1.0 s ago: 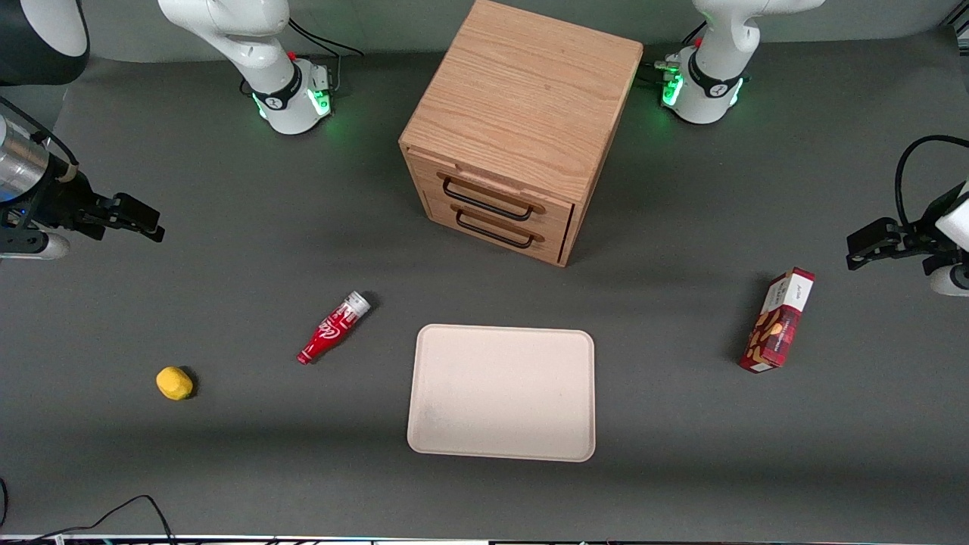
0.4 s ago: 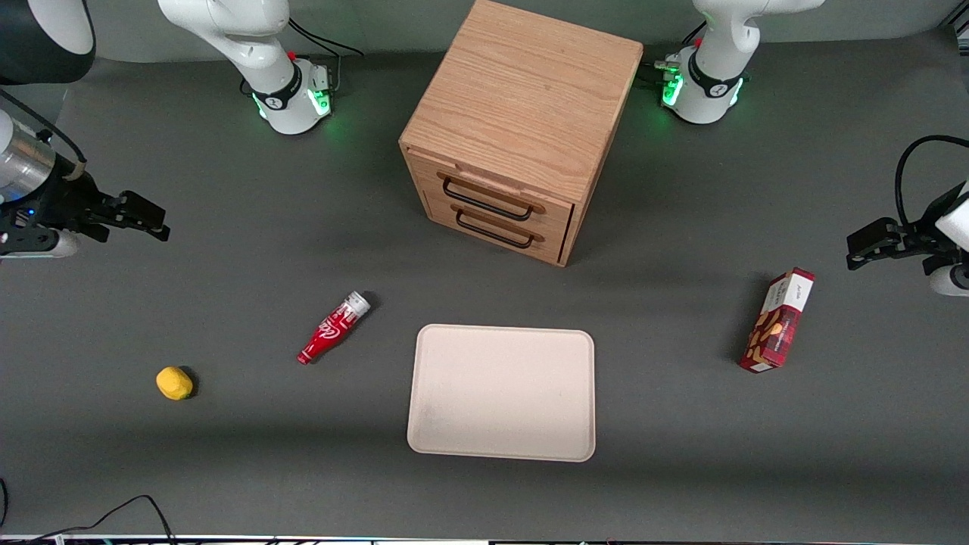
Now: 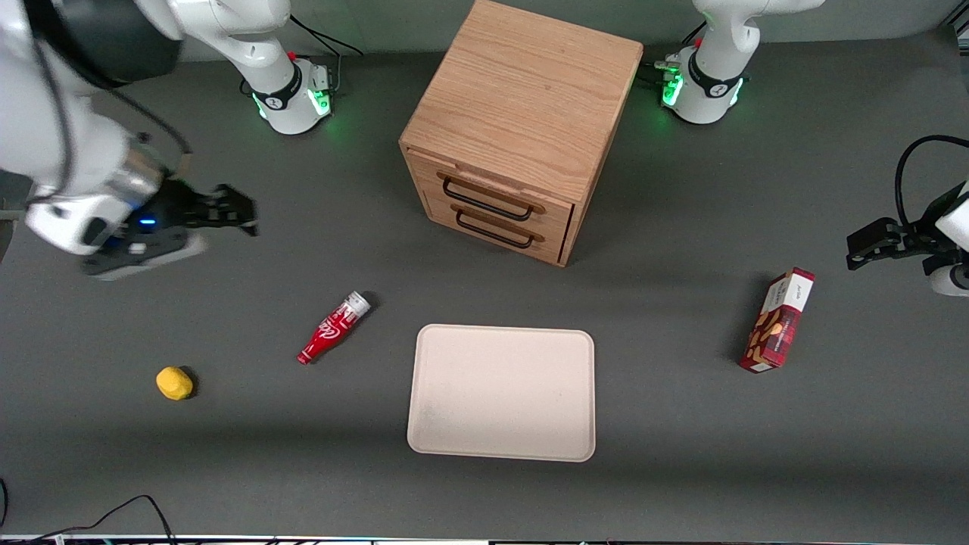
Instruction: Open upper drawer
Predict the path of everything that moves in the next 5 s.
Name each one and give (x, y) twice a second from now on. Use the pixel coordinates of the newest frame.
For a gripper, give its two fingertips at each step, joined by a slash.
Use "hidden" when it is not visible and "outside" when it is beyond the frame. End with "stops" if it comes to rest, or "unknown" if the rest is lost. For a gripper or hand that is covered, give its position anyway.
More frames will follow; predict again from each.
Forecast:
upper wooden drawer with black handle: (513, 133) (513, 133) (513, 133) (507, 148) (500, 164) (492, 183) (477, 219) (463, 250) stops
left gripper: (254, 230)/(250, 204) (404, 192)/(380, 169) (494, 185)/(465, 171) (495, 204)/(468, 192) (491, 225)/(466, 215) (482, 248)/(460, 238) (453, 280)/(429, 269) (427, 309)/(402, 297) (422, 309)/(398, 296) (398, 307)/(373, 289) (270, 275)/(259, 252)

